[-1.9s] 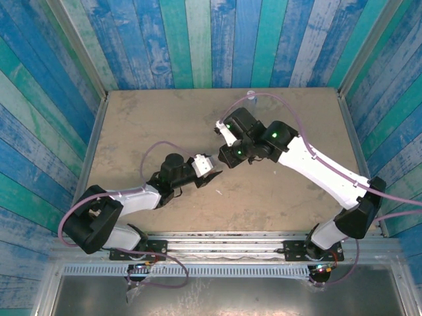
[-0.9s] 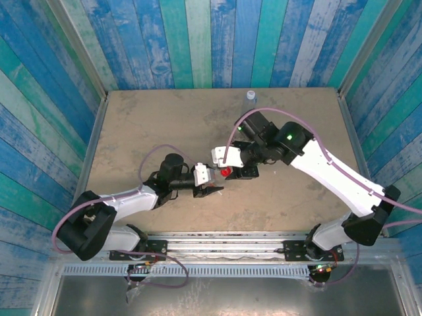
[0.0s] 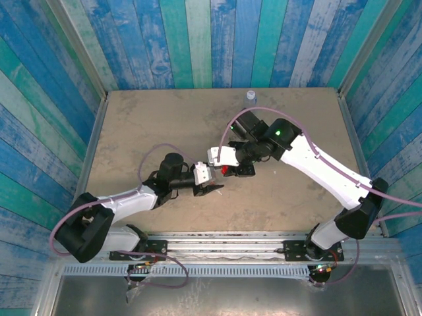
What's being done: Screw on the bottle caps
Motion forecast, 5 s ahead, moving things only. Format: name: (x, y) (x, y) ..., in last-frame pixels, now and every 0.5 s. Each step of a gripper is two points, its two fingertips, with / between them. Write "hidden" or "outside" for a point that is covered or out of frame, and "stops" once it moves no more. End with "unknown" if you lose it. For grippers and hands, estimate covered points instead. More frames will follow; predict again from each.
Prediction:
clear bottle with red cap: (217, 180) (214, 167) (218, 175) (222, 180) (224, 178) (222, 170) (221, 165) (223, 172) (226, 178) (226, 175) (223, 162)
robot's left gripper: (220, 170)/(223, 185) (212, 155)/(219, 167) (215, 160)/(221, 174) (228, 174)/(227, 190) (231, 174)/(229, 190) (231, 171)/(230, 185) (220, 153)/(226, 165) (219, 155)/(226, 167) (231, 169)/(231, 184) (232, 172)/(231, 187) (221, 149)/(227, 160)
robot's right gripper: (225, 175)/(223, 167) (219, 160)/(225, 156) (215, 161)/(227, 150) (229, 172)/(227, 158) (224, 177)/(221, 167) (223, 172)/(220, 164) (217, 150)/(221, 144) (212, 148)/(223, 140) (222, 164)/(224, 148) (223, 169)/(221, 161) (215, 146)/(221, 139)

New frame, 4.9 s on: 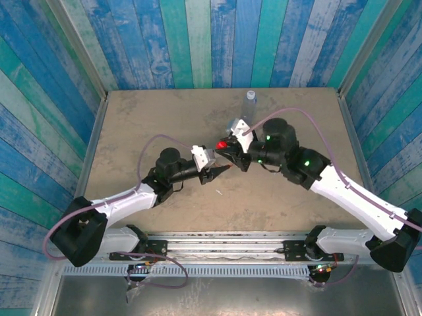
clear bottle with red cap: (223, 161) (225, 167) (227, 174) (228, 179) (228, 180) (228, 180) (228, 173) (226, 166) (225, 159) (225, 155) (229, 150)
robot's left gripper: (224, 154)/(229, 166) (218, 147)/(225, 158) (229, 168)/(231, 181) (233, 173)/(232, 187) (232, 174)/(231, 188) (233, 174)/(232, 188) (233, 174)/(232, 187) (226, 154)/(231, 166) stops
robot's right gripper: (217, 150)/(220, 143) (218, 141)/(225, 136) (225, 159)/(229, 139) (226, 172)/(225, 158) (226, 167)/(225, 161) (227, 171)/(225, 158) (227, 170)/(226, 162) (225, 149)/(229, 143) (226, 141)/(233, 138) (222, 149)/(237, 135) (224, 147)/(230, 141)

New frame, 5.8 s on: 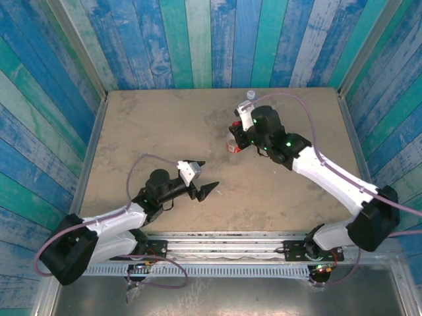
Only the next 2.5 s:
robot's left gripper: (206, 163)/(218, 182) (196, 160)/(212, 177) (183, 144)/(202, 158) (151, 140)/(173, 144) (137, 141)/(159, 142) (134, 142)/(156, 141)
robot's right gripper: (231, 128)/(238, 124) (225, 129)/(238, 122) (233, 122)/(256, 111) (287, 148)/(311, 146) (288, 145)/(312, 144) (287, 143)/(310, 142)

